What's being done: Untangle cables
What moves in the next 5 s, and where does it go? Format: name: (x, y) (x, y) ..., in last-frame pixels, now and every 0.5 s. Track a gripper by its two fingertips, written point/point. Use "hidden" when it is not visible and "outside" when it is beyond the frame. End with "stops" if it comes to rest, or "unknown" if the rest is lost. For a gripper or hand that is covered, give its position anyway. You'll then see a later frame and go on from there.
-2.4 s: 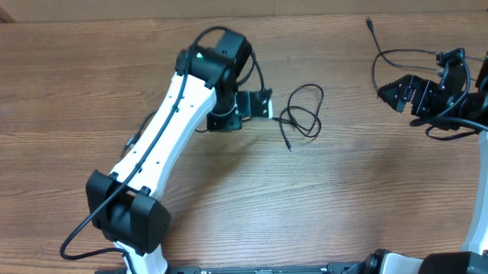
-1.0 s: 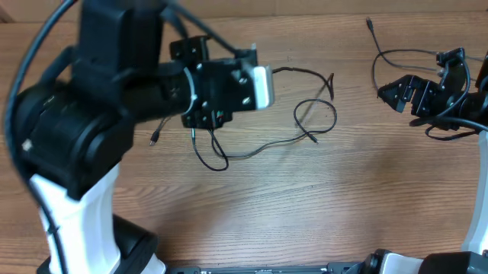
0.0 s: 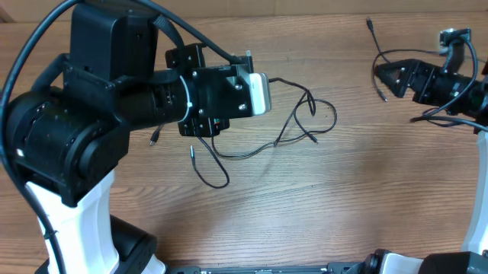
black cable with silver plug: (248, 126) (244, 122) (224, 108) (209, 103) (228, 103) (245, 101) (248, 104) (250, 107) (257, 125) (265, 153) (265, 174)
robot's left gripper: (251, 83)/(251, 83) (257, 75)/(257, 75) (222, 41)/(223, 41) (214, 46)/(215, 47) (231, 32)/(232, 32) (252, 27)/(252, 28) (267, 34)/(267, 34) (272, 26)/(272, 26) (276, 16)/(276, 16) (285, 11)/(285, 11) (233, 42)/(246, 49)
robot's right gripper: (373, 73)/(396, 76) (291, 101)/(307, 73) (273, 89)/(293, 58) (273, 80)/(296, 48) (253, 83)/(274, 42) (252, 67)/(276, 23) (249, 63)/(275, 18) (238, 71)/(262, 25) (238, 70)/(262, 25) (237, 64)/(263, 19) (269, 75)/(302, 50)

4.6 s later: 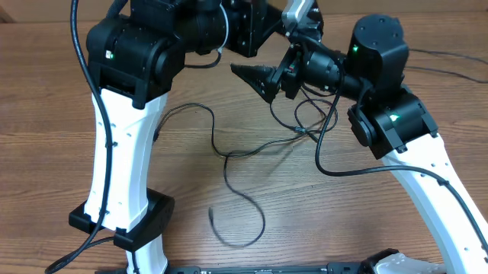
black cable with silver plug: (267, 158) (266, 173) (268, 169) (268, 169) (268, 169) (268, 169) (268, 169) (268, 169) (268, 169) (268, 168) (267, 157)
robot's left gripper: (280, 18)/(280, 18) (221, 47)/(242, 62) (229, 81)/(244, 115) (256, 132)/(254, 164) (260, 151)/(253, 183) (264, 158)/(255, 189) (263, 164)/(254, 195) (265, 165)/(257, 193) (266, 166)/(257, 194) (261, 180)/(260, 183) (263, 170)/(263, 170)
robot's right gripper: (239, 68)/(265, 26) (281, 78)/(315, 57) (333, 79)/(373, 70) (343, 78)/(384, 72) (341, 80)/(380, 73) (341, 80)/(380, 73) (341, 80)/(380, 73) (341, 81)/(380, 74) (340, 81)/(379, 74) (340, 81)/(379, 74) (330, 83)/(365, 73)

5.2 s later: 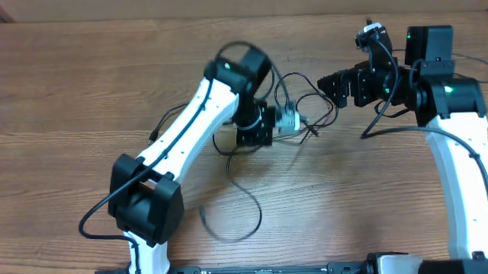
black cable with silver plug: (265, 151) (265, 120) (292, 117) (311, 126) (321, 124) (323, 118) (327, 108) (328, 107) (332, 109) (338, 109) (351, 101)
robot's left gripper: (270, 143)/(270, 144) (258, 88)/(258, 88) (287, 68)/(287, 68) (322, 80)/(322, 80) (336, 68)/(336, 68) (338, 55)/(338, 56) (342, 46)/(342, 46) (342, 45)/(342, 45) (338, 40)/(339, 40) (303, 36)/(332, 32) (288, 47)/(319, 52)
robot's right gripper: (321, 85)/(354, 70) (325, 92)/(358, 63) (319, 107)/(345, 64) (319, 94)/(345, 48) (305, 95)/(326, 50) (301, 98)/(323, 55) (301, 97)/(325, 55) (304, 87)/(318, 62) (310, 77)/(310, 76) (313, 74)/(313, 73) (327, 56)/(327, 56)

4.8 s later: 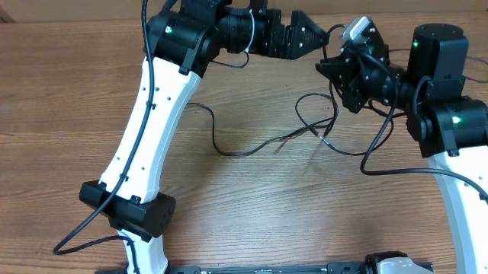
black cable with silver plug: (345, 107) (360, 93) (378, 111) (390, 125) (391, 131) (395, 138) (409, 142) (423, 146) (433, 148) (437, 146) (442, 145)
robot's left gripper: (297, 39)/(326, 40) (258, 60)/(296, 66) (239, 67)/(278, 77) (231, 65)/(271, 76) stops
robot's right gripper: (321, 66)/(321, 66) (351, 36)/(351, 36) (381, 37)/(381, 37) (422, 40)/(422, 40) (420, 40)/(420, 40) (416, 52)/(416, 52) (443, 61)/(443, 61) outside outside outside outside

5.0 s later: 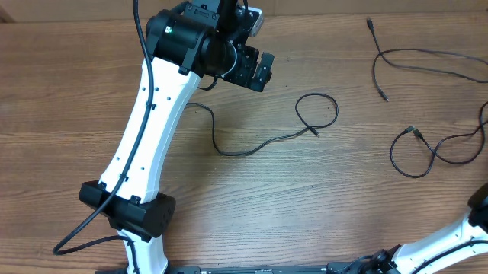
black cable with silver plug: (442, 145) (442, 145) (442, 145) (442, 145) (442, 145) (442, 145) (441, 142) (438, 137) (434, 129) (430, 116) (425, 104)
robot's right gripper: outside outside (480, 87)/outside (460, 123)/outside (434, 161)/(466, 173) (435, 168)/(473, 180) (429, 169)/(466, 180) (428, 149)/(464, 157) (428, 140)/(462, 145) (427, 125)/(460, 129) (400, 106)/(433, 107)

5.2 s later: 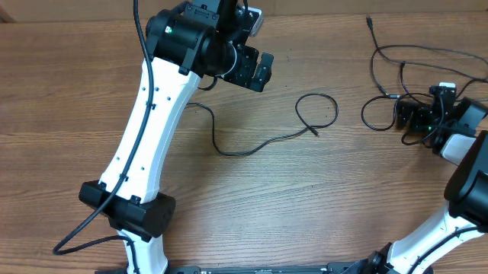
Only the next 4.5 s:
robot's right gripper: (401, 106)/(433, 108) (416, 103)/(451, 108) (398, 77)/(430, 74) (341, 114)/(363, 105) (295, 145)/(314, 119) (276, 156)/(286, 131) (270, 154)/(277, 130) (271, 154)/(276, 133) (273, 145)/(274, 141) (274, 145)/(274, 145)

